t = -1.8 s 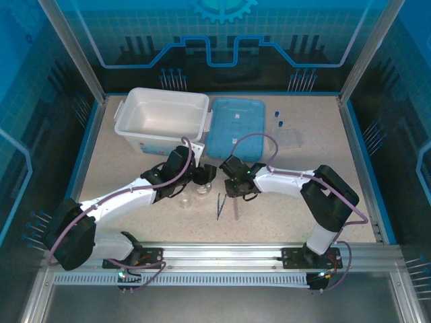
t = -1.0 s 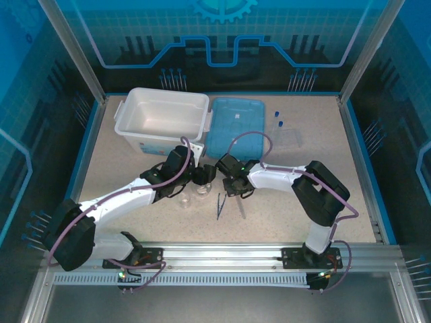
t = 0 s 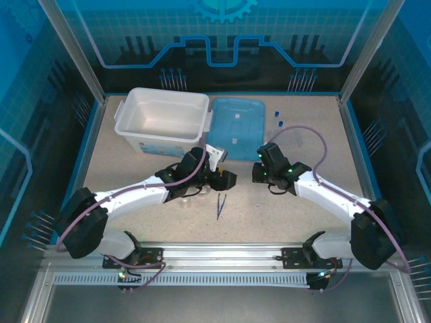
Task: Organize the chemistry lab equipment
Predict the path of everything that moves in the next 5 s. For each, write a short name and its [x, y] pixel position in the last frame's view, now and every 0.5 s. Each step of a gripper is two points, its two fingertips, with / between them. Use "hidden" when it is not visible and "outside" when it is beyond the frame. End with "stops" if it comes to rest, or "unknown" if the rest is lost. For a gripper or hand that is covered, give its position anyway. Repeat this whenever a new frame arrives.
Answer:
clear test tube with blue cap: [259, 190] [258, 183] [258, 177] [257, 171] [256, 168] [255, 166] [255, 166] [255, 166] [255, 167] [255, 167] [271, 154]
robot's left gripper: [225, 172]/[236, 177] [241, 178]/[251, 183] [248, 182]/[257, 186] [252, 183]/[257, 185] [254, 183]/[255, 183] [249, 182]/[251, 184] [246, 182]/[248, 184] [246, 182]/[248, 184] [246, 182]/[248, 184] [240, 177]/[248, 186] [222, 167]/[232, 173]
robot's right gripper: [256, 172]/[258, 172] [260, 165]/[262, 166] [258, 161]/[260, 162] [257, 159]/[259, 160] [258, 158]/[259, 159] [266, 150]/[274, 155] [259, 151]/[267, 156] [255, 154]/[261, 157] [254, 157]/[257, 159] [256, 158]/[258, 159] [277, 139]/[280, 139]

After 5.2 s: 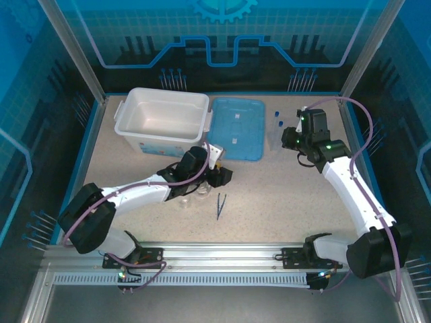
clear test tube with blue cap: [279, 147] [289, 134] [290, 123] [290, 120] [290, 121] [290, 122] [290, 122] [290, 122] hidden [290, 122] [290, 122]
robot's left gripper: [220, 166]/[231, 172] [218, 164]/[230, 170] [218, 164]/[229, 170] [218, 164]/[229, 170] [217, 163]/[228, 169] [217, 163]/[228, 169] [217, 163]/[228, 169] [216, 163]/[227, 169] [211, 161]/[223, 166] [196, 163]/[210, 167] [194, 174]/[206, 179]
robot's right gripper: [286, 135]/[290, 136] [299, 120]/[303, 121] [295, 103]/[298, 104] [295, 105]/[298, 106] [293, 107]/[296, 107] [292, 108]/[295, 109] [291, 107]/[296, 109] [296, 97]/[303, 99] [262, 108]/[274, 108] [243, 150]/[257, 146] [241, 163]/[255, 159]

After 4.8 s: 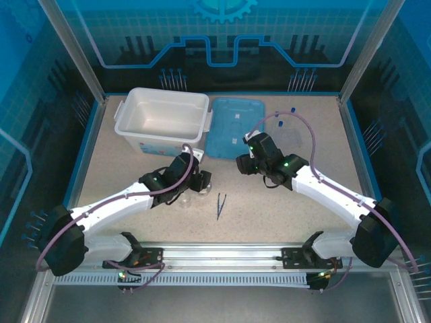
clear glass flask: [203, 188] [203, 188] [203, 188] [203, 188] [204, 188] [206, 179] [211, 159] [206, 144] [194, 132] [187, 127] [189, 130]
robot's left gripper: [193, 169]/[206, 174] [194, 179]/[206, 183] [196, 181]/[205, 184] [198, 179]/[206, 182] [199, 179]/[206, 182] [200, 179]/[204, 181] [203, 163]/[208, 165] [203, 119]/[208, 120] [181, 108]/[186, 109] [183, 122]/[188, 123] [185, 130]/[189, 131]
robot's right gripper: [242, 160]/[255, 156] [241, 165]/[255, 161] [241, 166]/[254, 162] [241, 166]/[254, 162] [242, 166]/[254, 162] [242, 166]/[254, 162] [243, 165]/[255, 162] [240, 151]/[252, 147] [235, 152]/[247, 149] stops

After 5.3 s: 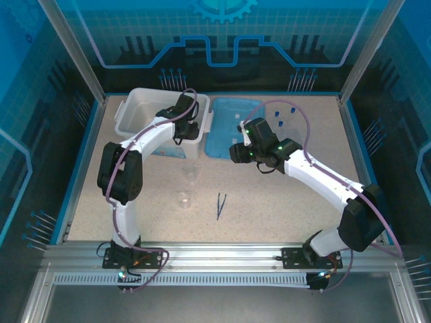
robot's left gripper: [187, 133]/[191, 134] [188, 137]/[192, 138] [189, 138]/[194, 138] [187, 138]/[198, 140] [183, 127]/[198, 128] [185, 129]/[201, 133] [183, 151]/[199, 156] [183, 162]/[197, 166] [180, 167]/[194, 170] [183, 167]/[194, 170] [185, 168]/[193, 170]

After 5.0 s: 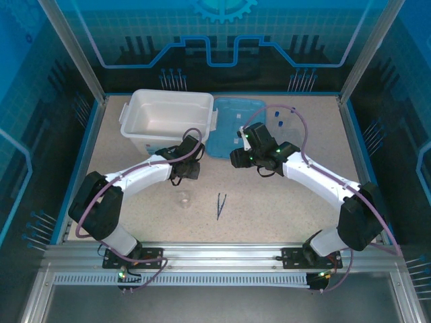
clear beaker: [190, 173] [190, 175] [190, 166] [187, 138] [186, 122] [187, 118] [192, 120] [195, 122] [199, 125] stops
robot's left gripper: [185, 168]/[193, 170] [187, 170]/[194, 172] [186, 158]/[193, 160] [182, 126]/[190, 127] [178, 114]/[185, 115] [180, 113]/[187, 114] [186, 116]/[192, 116] [190, 119]/[196, 119] [193, 123]/[200, 124] stops

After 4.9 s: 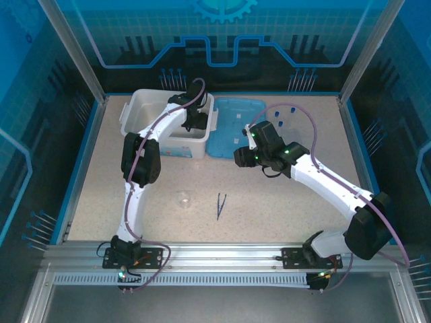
robot's left gripper: [191, 124]/[202, 125] [189, 121]/[204, 123] [184, 110]/[201, 111] [180, 120]/[198, 123] [177, 146]/[195, 151] [173, 178]/[191, 182] [170, 194]/[187, 196] [174, 196]/[191, 196] [175, 197]/[191, 197] stops
robot's right gripper: [238, 156]/[250, 153] [238, 156]/[250, 153] [238, 156]/[250, 153] [236, 156]/[251, 152] [229, 156]/[245, 150] [224, 157]/[240, 150] stops

